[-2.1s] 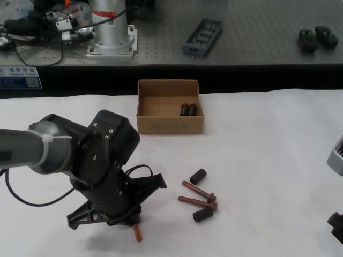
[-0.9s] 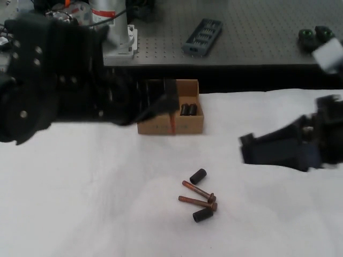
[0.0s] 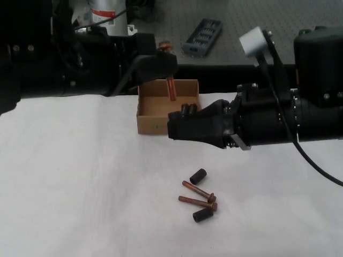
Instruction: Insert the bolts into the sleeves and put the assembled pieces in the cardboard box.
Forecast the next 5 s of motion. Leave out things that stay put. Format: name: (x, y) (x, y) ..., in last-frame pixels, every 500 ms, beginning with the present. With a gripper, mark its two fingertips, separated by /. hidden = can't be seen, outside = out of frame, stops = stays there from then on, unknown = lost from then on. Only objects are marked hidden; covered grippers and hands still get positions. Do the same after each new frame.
rusty bolt: (169, 71) (170, 69) (164, 76) (163, 80) (163, 82) (168, 76) (167, 81) (167, 82) (168, 83) (171, 86) (171, 89)
black sleeve: (176, 125) (175, 116) (176, 119) (175, 122) (174, 122) (173, 123) (173, 125) (178, 125) (177, 127) (176, 124) (176, 121)
robot's left gripper: (171, 60)/(174, 58) (170, 58)/(174, 56) (167, 65)/(170, 63) (166, 70)/(170, 68) (166, 72)/(169, 70) (169, 65)/(173, 63) (170, 72)/(173, 70) (170, 74)/(173, 72) (171, 75)/(174, 73) (174, 79)/(177, 77) (174, 78)/(177, 76)
robot's right gripper: (172, 129)/(176, 129) (171, 120)/(175, 120) (173, 119)/(177, 119) (170, 125)/(173, 124) (169, 125)/(172, 124) (169, 125)/(172, 125) (171, 126)/(174, 126) (174, 126)/(177, 125) (173, 127)/(176, 127) (173, 125)/(175, 124) (173, 119)/(176, 118)

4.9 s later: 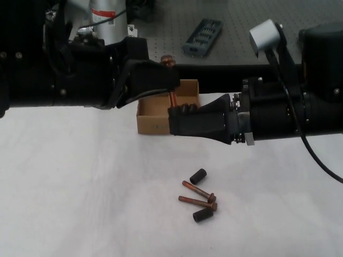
rusty bolt: (171, 85) (172, 102) (172, 103) (174, 103) (178, 116) (190, 117) (190, 111) (179, 107) (168, 105) (160, 110) (156, 111)
black sleeve: (176, 121) (175, 122) (176, 122) (177, 116) (177, 114) (187, 107) (187, 102) (177, 100) (167, 100) (159, 109) (155, 110)
robot's left gripper: (174, 78)/(177, 76) (172, 95)/(176, 93) (175, 97)/(180, 96) (178, 79)/(193, 73) (168, 96)/(186, 90) (160, 93)/(177, 89) (60, 142)/(86, 144) (10, 172)/(41, 177) (9, 173)/(41, 177) (10, 172)/(41, 177) (11, 166)/(43, 171)
robot's right gripper: (173, 120)/(175, 119) (172, 121)/(175, 120) (172, 122)/(174, 122) (173, 116)/(176, 116) (173, 116)/(175, 116) (175, 118)/(177, 117) (180, 70)/(184, 71) (165, 87)/(169, 88) (167, 100)/(170, 101) (165, 106)/(175, 108) (190, 96)/(202, 95)

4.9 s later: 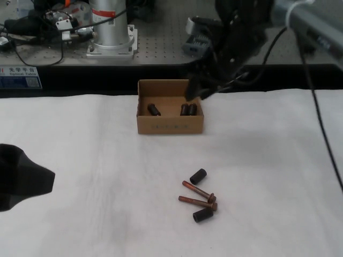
rusty bolt: (155, 111) (161, 110) (171, 109) (175, 109) stops
black sleeve: (154, 110) (160, 109) (170, 107) (175, 107) stops
robot's left gripper: (10, 169)/(42, 175) (14, 159)/(45, 164) stops
robot's right gripper: (180, 95)/(192, 95) (211, 90)/(223, 88) (241, 181)/(252, 173) (267, 217)/(281, 210) (230, 172)/(246, 180) (203, 211)/(213, 225) (192, 219)/(201, 233) (194, 219)/(203, 233) (200, 209)/(207, 223) (198, 210)/(203, 219) (195, 211)/(200, 221)

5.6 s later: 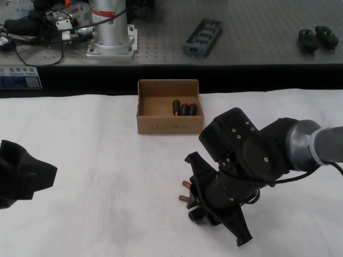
black sleeve: (198, 214) (198, 214) (197, 207) (218, 191) (276, 176) (320, 173) (323, 180) (324, 184) stops
rusty bolt: (199, 202) (199, 202) (199, 202) (199, 202) (199, 202) (199, 202) (199, 202) (199, 202) (198, 205) (196, 210) (190, 205)
robot's left gripper: (14, 156)/(45, 166) (14, 156)/(45, 166) (16, 149)/(46, 159) (46, 155)/(68, 177) (135, 164)/(143, 189) (203, 185)/(205, 211) (218, 176)/(220, 198) (214, 196)/(216, 217) (216, 199)/(217, 219) (214, 203)/(214, 217) (208, 212)/(208, 219)
robot's right gripper: (191, 211)/(199, 225) (195, 216)/(201, 227) (193, 218)/(198, 223) (194, 184)/(200, 188) (259, 157)/(266, 160) (321, 175)/(328, 176) (326, 187)/(333, 188) stops

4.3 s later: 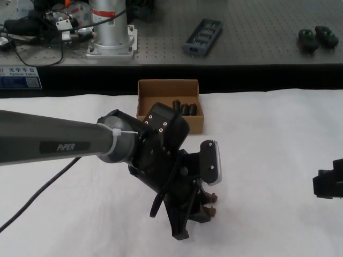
black sleeve: (324, 184) (324, 184) (320, 181) (316, 177) (244, 174) (183, 170) (170, 164) (157, 158) (146, 153) (144, 152) (142, 150)
rusty bolt: (197, 208) (195, 211) (183, 194) (170, 177) (150, 133) (134, 99) (135, 101) (136, 104) (138, 105) (143, 105) (148, 104)
robot's left gripper: (214, 202)/(214, 217) (209, 207)/(209, 220) (207, 213)/(207, 218) (188, 171)/(190, 175) (165, 127)/(169, 128) (133, 77)/(136, 76) (124, 71)/(125, 68) (136, 91)/(137, 89) (140, 97)/(141, 94) (153, 96)/(154, 94) (154, 95)/(155, 93)
robot's right gripper: (326, 187)/(332, 188) (326, 187)/(332, 188) (326, 187)/(332, 188) (320, 184)/(327, 185) (260, 158)/(264, 159) (182, 172)/(186, 171) (149, 149)/(152, 149) (144, 161)/(147, 161) (141, 155)/(143, 155) (139, 162)/(141, 163) (135, 150)/(137, 151)

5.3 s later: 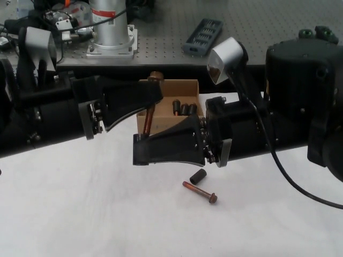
black sleeve: (141, 149) (142, 152) (146, 151) (149, 149) (148, 148) (147, 145) (147, 144) (147, 143) (149, 139) (152, 135) (153, 139)
rusty bolt: (151, 104) (152, 104) (151, 103) (150, 103) (150, 103) (149, 100) (149, 99) (151, 100) (153, 103) (155, 111) (153, 121)
robot's left gripper: (154, 95)/(155, 93) (154, 94)/(155, 92) (154, 94)/(155, 92) (154, 96)/(155, 95) (154, 94)/(155, 93) (153, 92)/(154, 91) (153, 90)/(154, 88) (153, 90)/(154, 88) (155, 94)/(156, 93) (155, 95)/(156, 93) (158, 110)/(159, 109)
robot's right gripper: (135, 150)/(137, 151) (136, 153)/(138, 154) (143, 150)/(144, 151) (144, 150)/(145, 151) (142, 147)/(144, 148) (142, 144)/(144, 145) (142, 143)/(144, 144) (142, 143)/(144, 144) (143, 139)/(144, 140) (150, 131)/(151, 132) (151, 138)/(152, 140)

